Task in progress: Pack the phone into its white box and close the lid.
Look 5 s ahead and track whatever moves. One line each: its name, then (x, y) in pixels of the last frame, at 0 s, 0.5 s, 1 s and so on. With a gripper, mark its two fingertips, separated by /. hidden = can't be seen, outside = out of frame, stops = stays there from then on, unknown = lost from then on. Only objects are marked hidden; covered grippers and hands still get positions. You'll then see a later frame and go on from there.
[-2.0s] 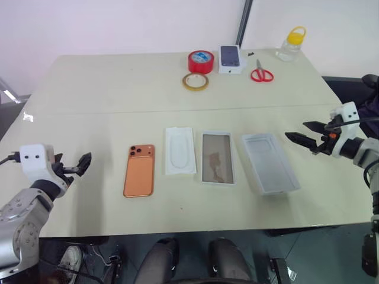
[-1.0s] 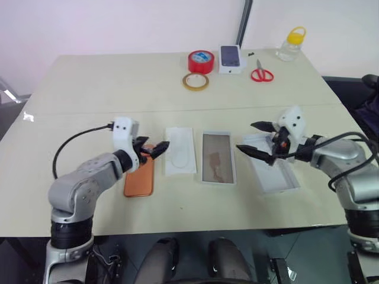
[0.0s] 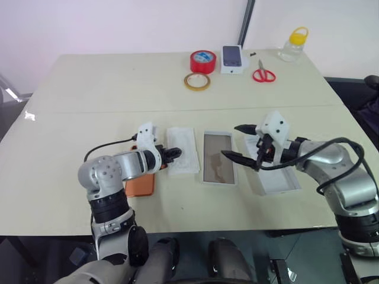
white insert tray: (182, 150) (181, 147) (167, 131) (172, 132) (180, 136) (187, 146) stops
white box base with brown interior: (218, 158) (220, 158) (215, 160) (200, 154) (188, 149) stops
left gripper: (182, 151)/(176, 155) (173, 151)/(174, 154) (158, 135)/(159, 139) (163, 136)/(163, 140) (171, 139)/(171, 144) (183, 140)/(175, 145) (163, 133)/(148, 136) (148, 152)/(132, 145) (139, 161)/(122, 157) (126, 166)/(110, 172) (137, 168)/(122, 174)
right gripper: (221, 151)/(234, 128) (219, 195)/(224, 167) (211, 186)/(218, 176) (209, 175)/(214, 160) (209, 163)/(212, 143) (212, 157)/(216, 137) (205, 137)/(206, 131) (183, 145)/(184, 142) (167, 161)/(168, 158) (150, 173)/(151, 171) (150, 175)/(150, 172)

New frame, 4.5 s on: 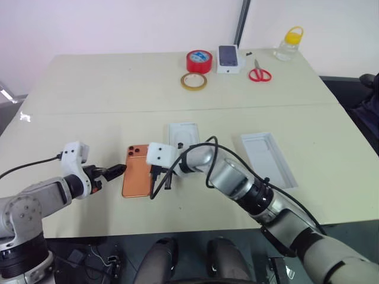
orange phone: (140, 170) (140, 170) (141, 169) (137, 167) (138, 169) (138, 164) (151, 134) (181, 140) (185, 145) stops
left gripper: (126, 166)/(110, 172) (137, 168)/(122, 174) (149, 170)/(134, 177) (149, 170)/(141, 174) (139, 165)/(136, 169) (135, 161)/(133, 164) (145, 131)/(143, 135) (176, 135)/(174, 138) (181, 138)/(179, 141) (181, 137)/(176, 142) (166, 139)/(161, 142)
right gripper: (150, 173)/(151, 171) (150, 175)/(150, 172) (149, 176)/(150, 173) (147, 177)/(148, 175) (147, 177)/(148, 175) (151, 164)/(152, 162) (179, 146)/(180, 144) (201, 143)/(202, 142) (207, 145)/(207, 143) stops

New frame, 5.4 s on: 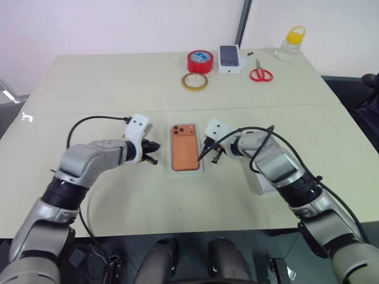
orange phone: (185, 147) (192, 151) (205, 158) (218, 165) (229, 171) stops
white insert tray: (186, 148) (193, 151) (206, 159) (219, 166) (229, 172) stops
white box base with brown interior: (186, 149) (193, 152) (206, 159) (219, 167) (229, 173) stops
white box lid with orange phone picture: (271, 164) (271, 164) (272, 164) (274, 164) (275, 164) (275, 164) (276, 163) (255, 129) (188, 152) (203, 163) (217, 166)
left gripper: (160, 145)/(159, 147) (176, 151)/(175, 153) (189, 158)/(188, 159) (201, 164)/(200, 165) (208, 169)/(207, 170) (197, 168)/(196, 169) (196, 177)/(195, 179) (177, 157)/(176, 158) (164, 141)/(163, 143) (195, 160)/(194, 161) (212, 167)/(211, 168)
right gripper: (203, 149)/(204, 147) (202, 151)/(203, 150) (215, 158)/(216, 156) (229, 165)/(229, 163) (244, 167)/(245, 165) (247, 168)/(258, 160) (253, 166)/(259, 162) (240, 128)/(244, 129) (178, 143)/(181, 146) (199, 141)/(207, 147) (247, 140)/(250, 141)

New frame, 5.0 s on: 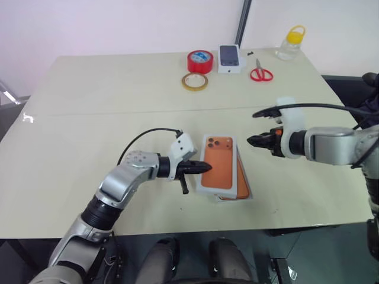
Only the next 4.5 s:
white box lid with orange phone picture: (217, 166) (212, 166) (217, 167) (227, 171) (231, 171) stops
left gripper: (212, 167)/(211, 168) (190, 153)/(189, 154) (197, 163)/(196, 164) (207, 171)/(206, 172) (210, 172)/(209, 173) (211, 172)/(210, 173) (211, 159)/(210, 160) (204, 156)/(203, 157) (176, 151)/(175, 152) (148, 146)/(147, 147)
right gripper: (247, 140)/(250, 141) (242, 154)/(244, 152) (239, 160)/(239, 158) (243, 164)/(244, 161) (245, 162)/(246, 160) (245, 162)/(245, 160) (252, 164)/(253, 163) (251, 167)/(251, 166) (255, 152)/(256, 150) (260, 136)/(261, 135)

